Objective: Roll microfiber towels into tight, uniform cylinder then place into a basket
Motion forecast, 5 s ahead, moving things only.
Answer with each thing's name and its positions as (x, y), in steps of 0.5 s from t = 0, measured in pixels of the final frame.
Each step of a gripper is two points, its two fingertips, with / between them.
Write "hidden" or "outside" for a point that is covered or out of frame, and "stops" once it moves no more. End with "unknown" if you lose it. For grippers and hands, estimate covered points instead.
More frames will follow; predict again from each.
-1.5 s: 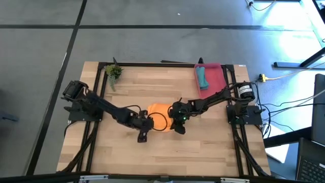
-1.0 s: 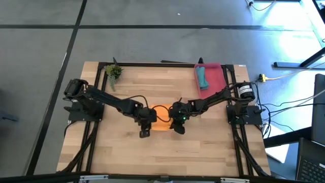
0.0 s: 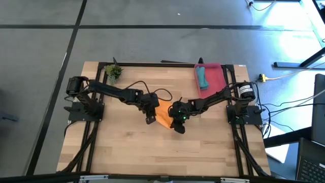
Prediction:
robot's right gripper: (172, 128)/(172, 128) (171, 128)/(172, 128) (172, 129)/(172, 129) (173, 128)/(173, 128) (173, 126)/(173, 126) (173, 119)/(173, 119) (173, 113)/(173, 113) (175, 112)/(175, 112) (175, 111)/(175, 111) (176, 113)/(176, 113) (176, 116)/(176, 116)

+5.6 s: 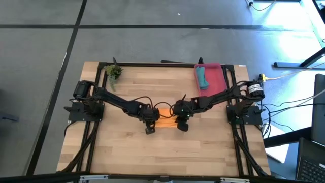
robot's left gripper: (152, 123)/(152, 123) (152, 123)/(152, 123) (152, 123)/(152, 123) (152, 122)/(152, 122) (152, 122)/(152, 122) (152, 122)/(152, 122) (151, 116)/(152, 118) (155, 121)/(155, 124) (153, 119)/(153, 121) stops
robot's right gripper: (176, 123)/(176, 122) (174, 121)/(175, 118) (174, 117)/(174, 114) (174, 129)/(173, 124) (170, 121)/(170, 117) (171, 122)/(170, 118) (171, 122)/(170, 118) (171, 122)/(171, 118) (171, 123)/(171, 119) (175, 125)/(174, 121) (173, 128)/(173, 123)

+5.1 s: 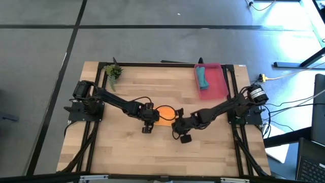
robot's right gripper: (174, 130)/(173, 126) (175, 132)/(173, 125) (175, 128)/(173, 121) (175, 126)/(174, 120) (173, 123)/(173, 122) (173, 123)/(173, 123) (171, 121)/(171, 121) (172, 126)/(172, 126) (172, 118)/(172, 118) (172, 111)/(172, 111) (169, 105)/(169, 105)

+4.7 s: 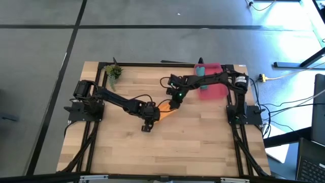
orange microfiber towel: (162, 111) (162, 110) (161, 108) (161, 108) (162, 107) (163, 105) (163, 103) stops
robot's left gripper: (153, 120)/(152, 122) (153, 120)/(153, 123) (152, 117)/(152, 120) (154, 115)/(153, 118) (156, 117)/(155, 120) (156, 107)/(155, 110) (154, 102)/(153, 105) (154, 99)/(154, 101) (154, 99)/(154, 101) stops
robot's right gripper: (171, 108)/(171, 108) (169, 105)/(169, 105) (169, 104)/(170, 104) (170, 104)/(170, 104) (169, 104)/(170, 104) (170, 105)/(170, 104) (170, 105)/(170, 105) (170, 105)/(170, 105) (170, 105)/(170, 105) (170, 105)/(170, 105) (172, 102)/(173, 100)

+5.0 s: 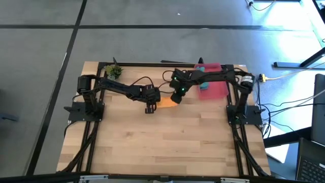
robot's right gripper: (172, 102)/(173, 100) (178, 95)/(179, 93) (178, 106)/(179, 103) (177, 107)/(178, 105) (177, 107)/(178, 105) (177, 107)/(177, 105) (175, 107)/(175, 103) (173, 109)/(173, 97) (170, 107)/(171, 94) stops

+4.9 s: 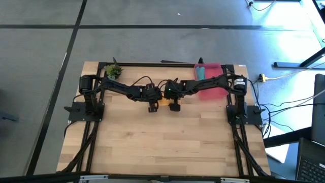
orange microfiber towel: (167, 101) (167, 101) (167, 101) (167, 101) (168, 101) (168, 101) (167, 101) (166, 99) (174, 86) (198, 75) (213, 71)
robot's left gripper: (158, 99)/(158, 99) (158, 99)/(158, 99) (158, 99)/(158, 99) (158, 99)/(158, 99) (158, 99)/(158, 99) (158, 97)/(158, 98) (157, 97)/(157, 99) (149, 100)/(149, 103) (142, 106)/(143, 109) (143, 106)/(144, 109) (146, 105)/(147, 109)
robot's right gripper: (169, 106)/(169, 95) (169, 107)/(169, 96) (169, 106)/(169, 97) (169, 105)/(169, 98) (168, 105)/(168, 98) (168, 105)/(169, 98) (169, 105)/(169, 99) (169, 102)/(169, 101) (172, 92)/(173, 92) (204, 75)/(205, 74) (213, 75)/(214, 75)

